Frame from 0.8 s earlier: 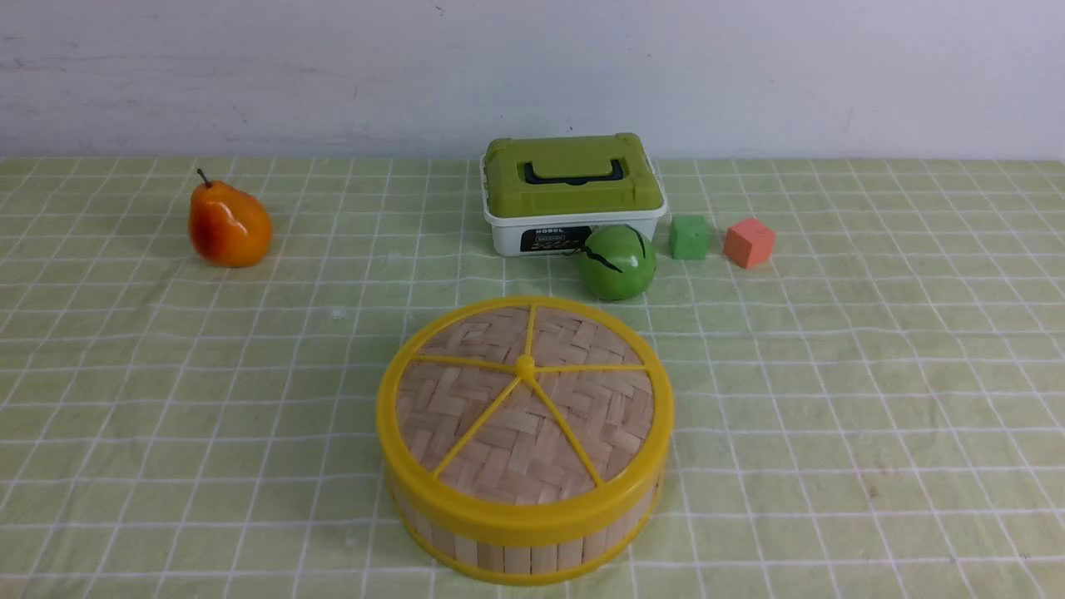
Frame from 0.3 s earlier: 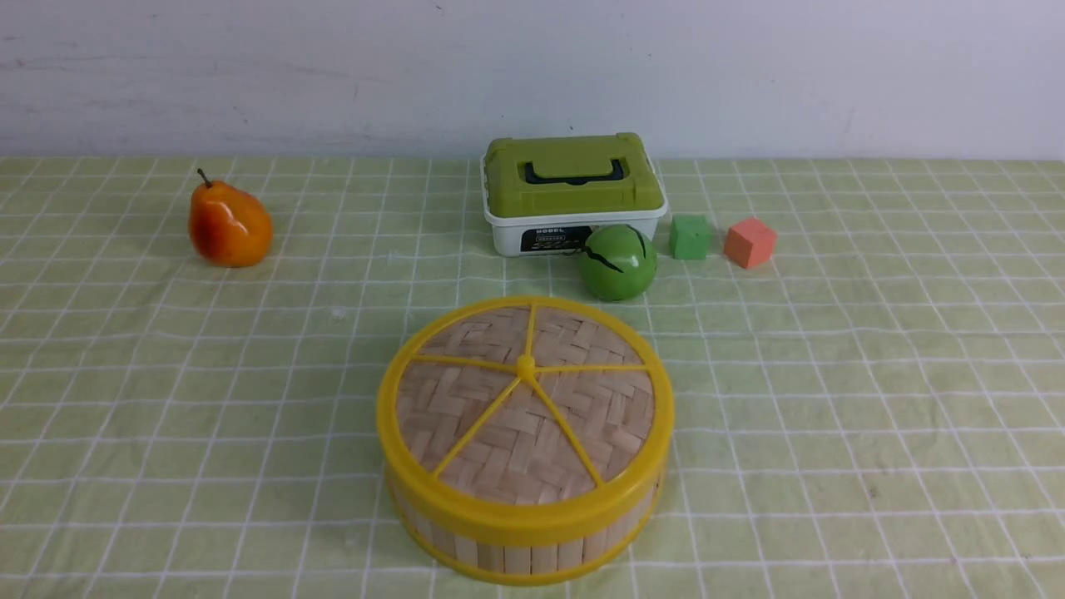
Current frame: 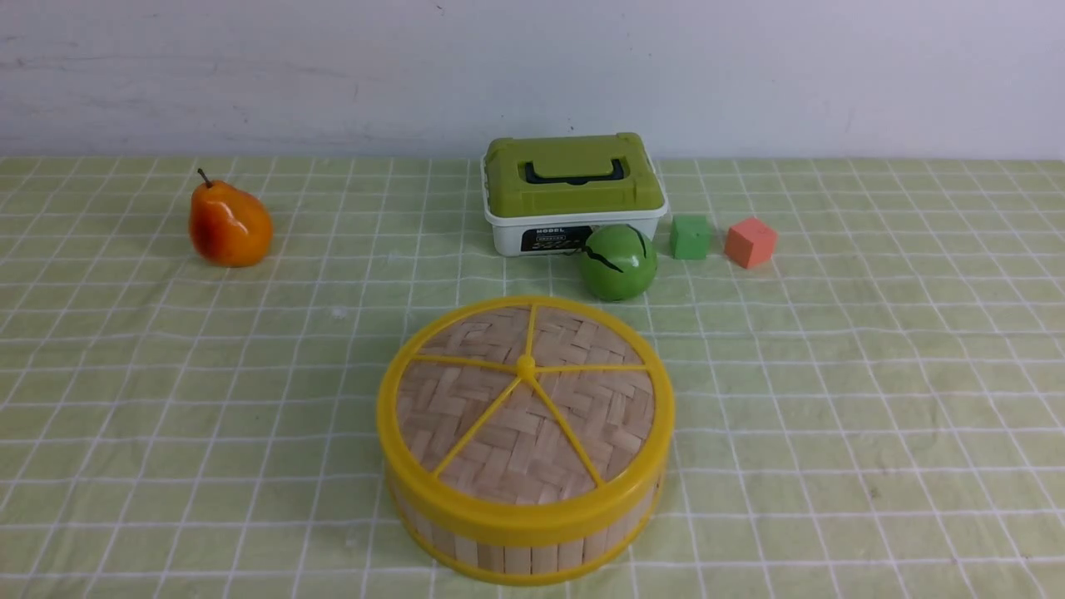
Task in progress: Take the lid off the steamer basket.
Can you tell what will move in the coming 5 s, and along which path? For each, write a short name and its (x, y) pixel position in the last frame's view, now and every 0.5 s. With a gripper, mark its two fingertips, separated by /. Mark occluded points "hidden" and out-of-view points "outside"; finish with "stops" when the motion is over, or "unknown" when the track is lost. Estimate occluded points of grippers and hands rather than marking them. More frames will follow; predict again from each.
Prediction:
woven bamboo steamer lid with yellow rim: (526, 414) (526, 414) (526, 414) (526, 414) (526, 414) (526, 414) (526, 414) (526, 414) (526, 414) (574, 319) (728, 323)
robot's right gripper: outside outside outside outside outside (1001, 356)/(1003, 355) (670, 268)/(675, 264) (513, 380)/(556, 340) (506, 375)/(525, 359) (518, 309)/(528, 301) (898, 131)/(912, 125)

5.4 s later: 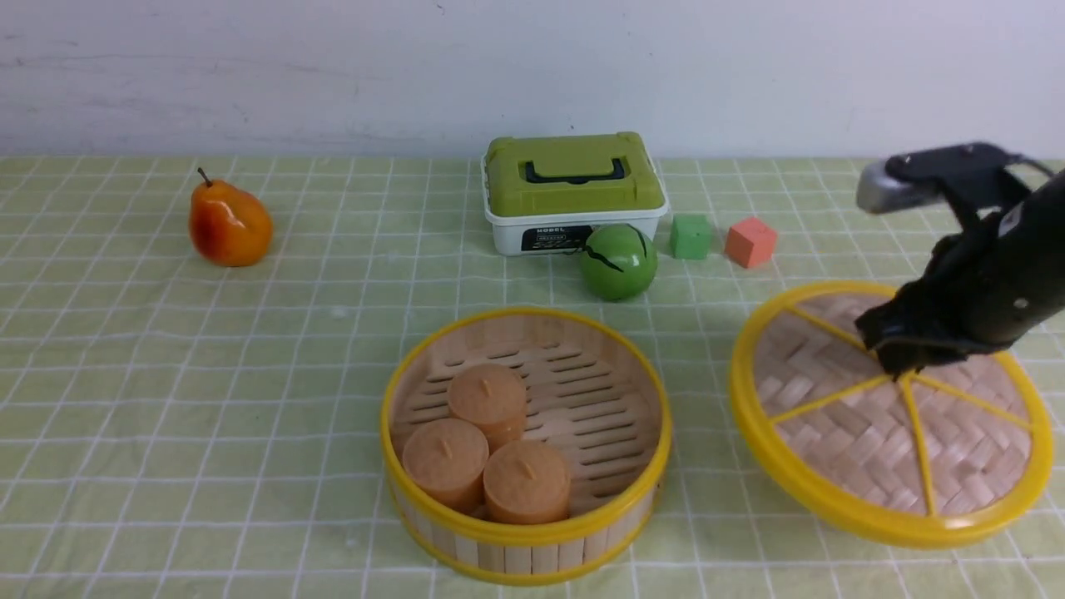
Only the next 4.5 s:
woven bamboo steamer lid with yellow rim: (892, 413) (840, 444) (834, 451) stops
robot's right gripper: (891, 353)/(904, 350) (817, 407)/(845, 405) (948, 214)/(994, 205) outside outside outside outside outside stops

